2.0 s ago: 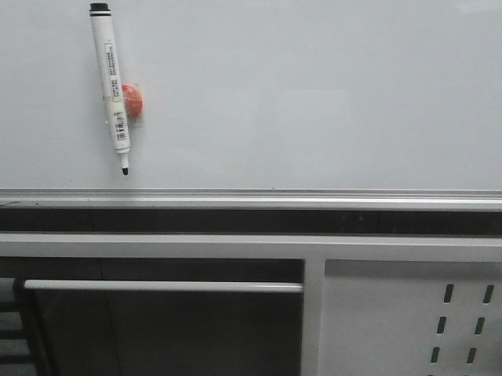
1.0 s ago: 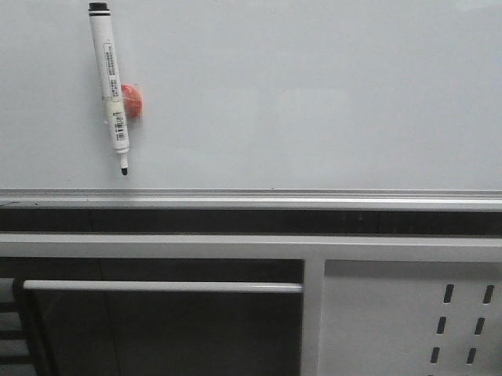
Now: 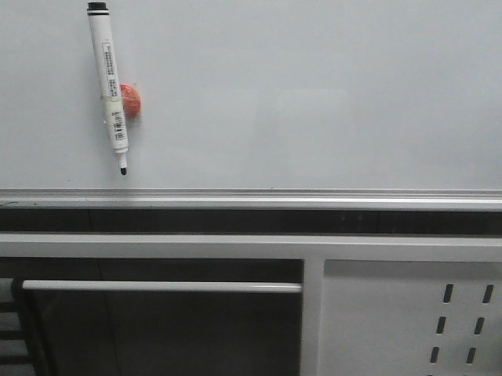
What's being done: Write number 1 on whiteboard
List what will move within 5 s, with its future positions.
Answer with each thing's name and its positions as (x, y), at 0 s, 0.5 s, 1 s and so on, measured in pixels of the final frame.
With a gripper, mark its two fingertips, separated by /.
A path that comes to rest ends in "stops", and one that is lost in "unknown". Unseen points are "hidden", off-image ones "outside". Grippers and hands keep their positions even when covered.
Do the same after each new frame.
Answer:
white marker with red magnet: (113, 89) (113, 89) (113, 89) (113, 89) (113, 89) (113, 89) (113, 89) (113, 89) (118, 88) (139, 84) (146, 93)
robot's left gripper: outside outside outside outside (31, 136)/(69, 150) (73, 136)/(114, 142) (98, 113)/(138, 117) (108, 138)/(147, 140) (120, 137)/(148, 137) (150, 122)/(159, 125) (133, 148)/(138, 159)

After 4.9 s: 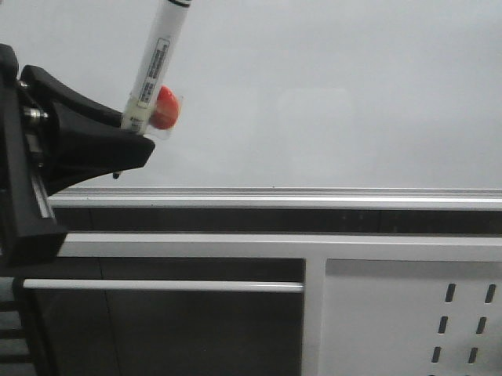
white marker with red magnet: (151, 81) (130, 139) (166, 171) (211, 169) (236, 155) (260, 142) (262, 140) (293, 123) (394, 71) hidden hidden
robot's left gripper: (149, 138)/(155, 147) (99, 199)/(100, 212) (119, 216)/(119, 231) (180, 190)/(180, 203) (210, 186)/(209, 200) (228, 175)/(229, 189) (232, 168)/(231, 187) (171, 80)/(192, 130) outside outside outside
robot's right gripper: outside outside (460, 47)/(470, 93) (355, 108)/(375, 141) (342, 130)/(363, 159) (340, 125)/(361, 156) (343, 128)/(350, 139) (357, 110)/(363, 117) outside outside outside

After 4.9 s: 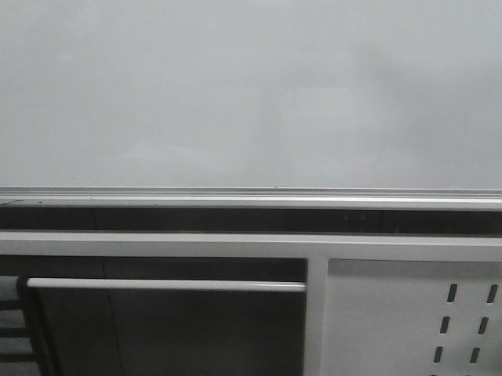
white marker with red magnet: hidden hidden hidden (500, 21) (487, 41) (471, 60) (455, 77) (434, 81) (412, 86) (405, 104) (399, 135)
robot's right gripper: outside outside outside outside outside outside outside outside (499, 123)/outside (500, 133)/outside (483, 165)/(493, 164)

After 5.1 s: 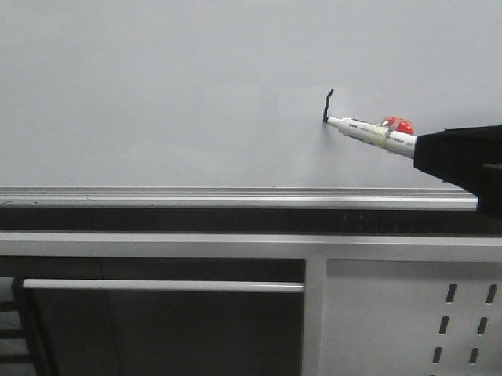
white marker with red magnet: (398, 142) (400, 191) (366, 229) (325, 222) (276, 206) (227, 204) (189, 187) (168, 148) (163, 137) (162, 135) (146, 120)
robot's left gripper: outside outside outside outside outside outside outside (52, 103)/(50, 197) (136, 123)/(135, 197) (139, 123)/(139, 179) (131, 136)/(131, 177)
robot's right gripper: (481, 170)/(491, 170) (473, 222)/(483, 220) (451, 255)/(459, 252) (430, 275)/(437, 271) (323, 164)/(331, 164) (260, 157)/(267, 156) (279, 168)/(286, 169) (261, 119)/(269, 124) (256, 105)/(264, 113) (256, 103)/(264, 111) (248, 84)/(257, 94)

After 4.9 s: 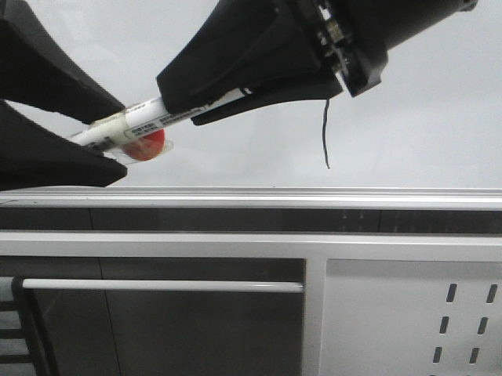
white marker with red magnet: (146, 120) (146, 120) (150, 111) (158, 63) (160, 47) (157, 67) (154, 87) (147, 93) (137, 96) (127, 97) (121, 99)
robot's left gripper: (137, 128)/(136, 178) (127, 151)/(127, 167) (125, 150)/(125, 166) (162, 109)/(168, 119) (114, 94)/(123, 95) (115, 172)/(125, 175) (162, 145)/(172, 148) (137, 117)/(147, 118) (142, 141)/(152, 141) (125, 138)/(135, 138) (123, 139)/(138, 139)
robot's right gripper: (248, 84)/(257, 94) (249, 84)/(257, 94) (245, 74)/(274, 101) outside outside outside stops

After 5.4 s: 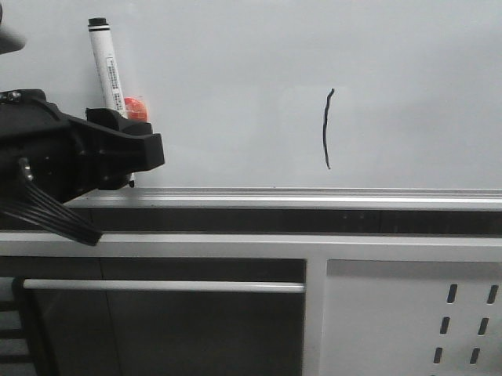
robot's left gripper: (109, 138)/(146, 137) (90, 146)/(136, 146) outside outside stops

